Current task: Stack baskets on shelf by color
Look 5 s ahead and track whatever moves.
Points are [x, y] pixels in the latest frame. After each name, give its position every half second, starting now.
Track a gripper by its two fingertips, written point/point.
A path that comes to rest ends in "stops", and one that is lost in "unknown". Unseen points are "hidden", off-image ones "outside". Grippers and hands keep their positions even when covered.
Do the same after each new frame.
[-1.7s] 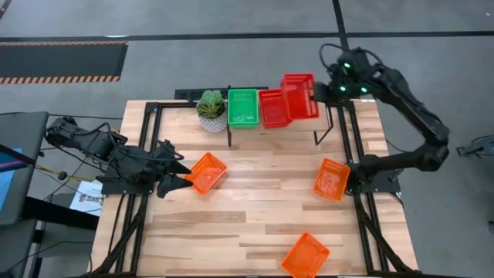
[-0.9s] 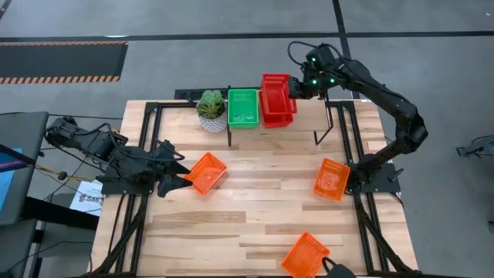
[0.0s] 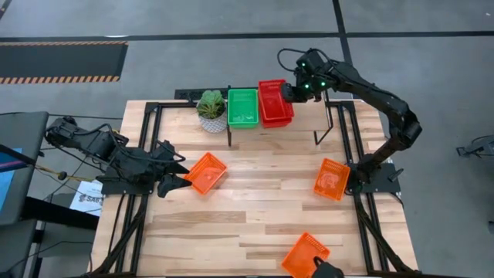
orange plastic basket: [332, 179] [332, 179] [332, 179] [332, 179] [332, 179] [332, 179] [332, 179] [329, 180] [322, 181] [312, 179] [308, 149]
robot's right gripper: [285, 101]/[285, 101] [284, 101]/[286, 101] [284, 102]/[287, 102] [283, 96]/[290, 97] [311, 118]/[319, 115] [330, 165]/[340, 164] [334, 185]/[345, 186] [335, 192]/[345, 194] [331, 196]/[333, 197] [326, 198]/[327, 198] [322, 160]/[323, 160]

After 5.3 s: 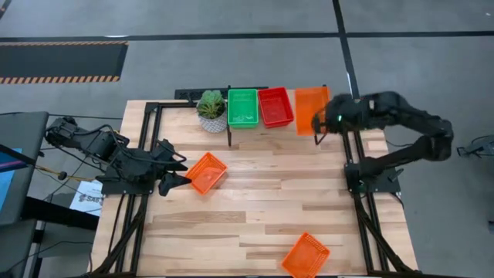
orange plastic basket: [313, 110] [310, 98] [310, 95] [310, 102] stops
robot's right gripper: [326, 126]/[326, 126] [324, 107]/[324, 107] [321, 107]/[321, 107] [321, 114]/[322, 114] [321, 117]/[324, 117] [323, 113]/[326, 113] [321, 120]/[331, 120] [304, 187]/[309, 179] [300, 238]/[297, 226] [300, 246]/[295, 234] [300, 244]/[297, 237]

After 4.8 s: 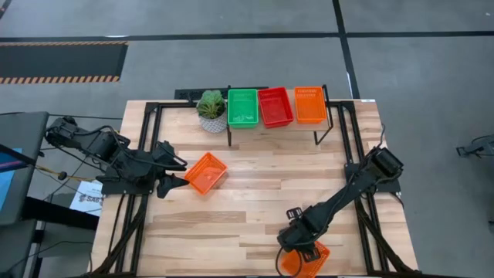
orange plastic basket: [306, 257] [289, 250] [279, 185] [307, 106] [311, 93] [311, 95] [309, 98] [309, 102] stops
robot's left gripper: [185, 170]/[188, 182] [184, 169]/[187, 181] [182, 169]/[186, 180] [182, 169]/[186, 180] [182, 169]/[186, 180] [182, 169]/[186, 180] [182, 169]/[186, 180] [182, 169]/[186, 180] [180, 168]/[184, 180] [180, 163]/[190, 173] [190, 164]/[199, 172]
robot's right gripper: [301, 247]/[297, 235] [295, 236]/[294, 235] [286, 178]/[286, 178] [316, 115]/[316, 115] [319, 104]/[320, 104] [321, 105]/[322, 105] [318, 107]/[319, 107] [319, 108]/[323, 108] [318, 104]/[326, 103] [325, 95]/[333, 95] [328, 108]/[335, 107]

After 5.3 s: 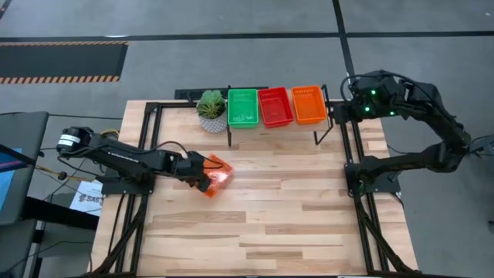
orange plastic basket: [212, 175] [252, 186] [282, 192] [282, 193] [282, 193] [282, 193] [282, 193] [282, 193] [282, 194] [285, 195] [291, 173]
robot's left gripper: [199, 174]/[208, 180] [237, 188]/[243, 192] [268, 198]/[271, 204] [237, 182]/[239, 191] [198, 146]/[198, 156] [190, 148]/[192, 157] stops
robot's right gripper: [327, 115]/[334, 113] [321, 132]/[329, 130] [309, 165]/[318, 161] [297, 191]/[305, 185] [290, 192]/[297, 186] [291, 187]/[296, 181] [290, 185]/[292, 182] [286, 186]/[290, 181] [286, 184]/[290, 178] [290, 186]/[291, 185] [294, 168]/[294, 168]

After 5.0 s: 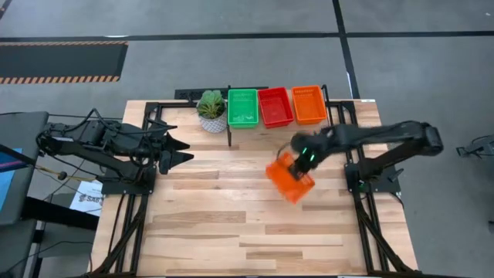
orange plastic basket: [290, 178] [307, 106] [310, 93] [311, 95] [311, 98] [310, 102] stops
robot's left gripper: [189, 147]/[192, 156] [189, 146]/[192, 155] [189, 145]/[193, 154] [188, 144]/[193, 152] [188, 144]/[193, 152] [188, 144]/[193, 152] [188, 144]/[193, 152] [185, 133]/[188, 140] [183, 131]/[187, 140] [169, 131]/[170, 144] [175, 150]/[173, 161]
robot's right gripper: [294, 172]/[294, 172] [313, 96]/[313, 96] [315, 92]/[316, 92] [318, 96]/[319, 96] [317, 98]/[318, 98] [317, 97]/[320, 97] [318, 96]/[322, 95] [330, 76]/[335, 75] [340, 90]/[343, 88] [330, 118]/[331, 116] [318, 142]/[317, 139]

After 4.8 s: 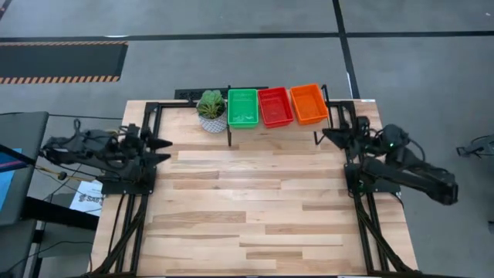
robot's left gripper: [172, 144]/[171, 155] [181, 156]/[179, 166] [183, 157]/[181, 168] [190, 164]/[189, 174] [191, 162]/[190, 174] [190, 157]/[191, 171] [191, 157]/[192, 170] [191, 160]/[190, 175] [191, 172]/[187, 187] stops
robot's right gripper: [322, 131]/[322, 129] [311, 155]/[310, 152] [310, 163]/[309, 159] [308, 159]/[308, 155] [306, 163]/[306, 159] stops

